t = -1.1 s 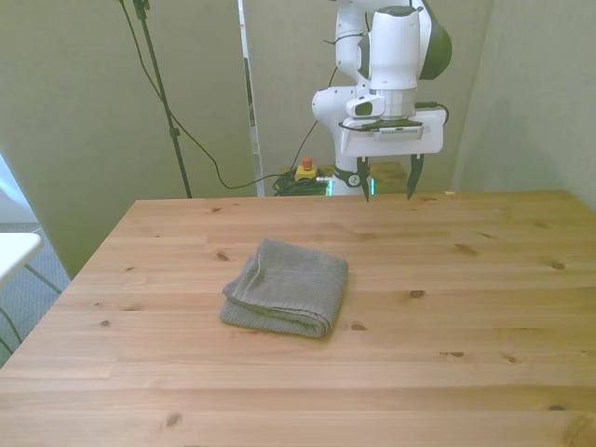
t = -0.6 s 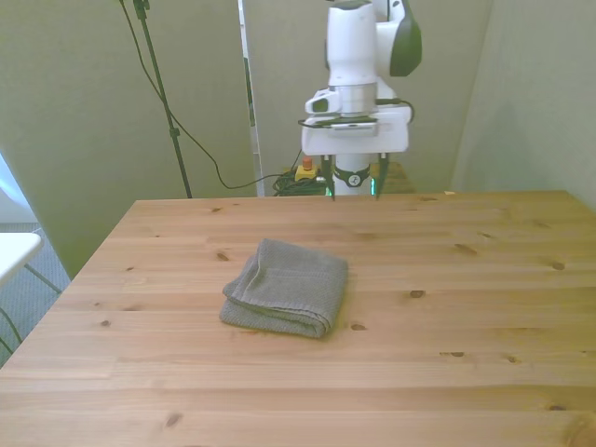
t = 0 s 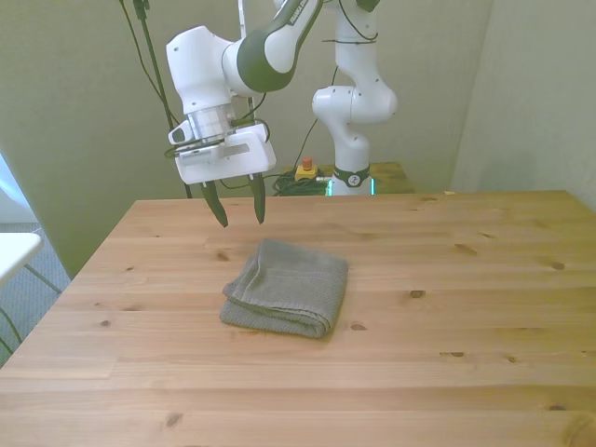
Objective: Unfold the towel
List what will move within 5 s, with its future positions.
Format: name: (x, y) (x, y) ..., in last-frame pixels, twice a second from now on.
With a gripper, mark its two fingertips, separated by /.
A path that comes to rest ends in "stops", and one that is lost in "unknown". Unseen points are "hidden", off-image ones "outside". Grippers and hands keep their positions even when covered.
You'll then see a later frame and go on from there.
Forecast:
grey towel: (288, 289) (288, 289) (288, 289) (288, 289) (288, 289) (288, 289) (287, 280) (309, 277) (338, 283) (351, 292) (361, 303)
gripper: (227, 224)/(260, 220) (243, 240)/(274, 231) (259, 245)/(291, 233) (257, 247)/(289, 234) (265, 248)/(284, 240) (268, 246)/(276, 243) (278, 216)/(278, 216) (346, 196)/(346, 196) (410, 213)/(410, 213) (411, 221)/(414, 220) (398, 228)/(421, 218)

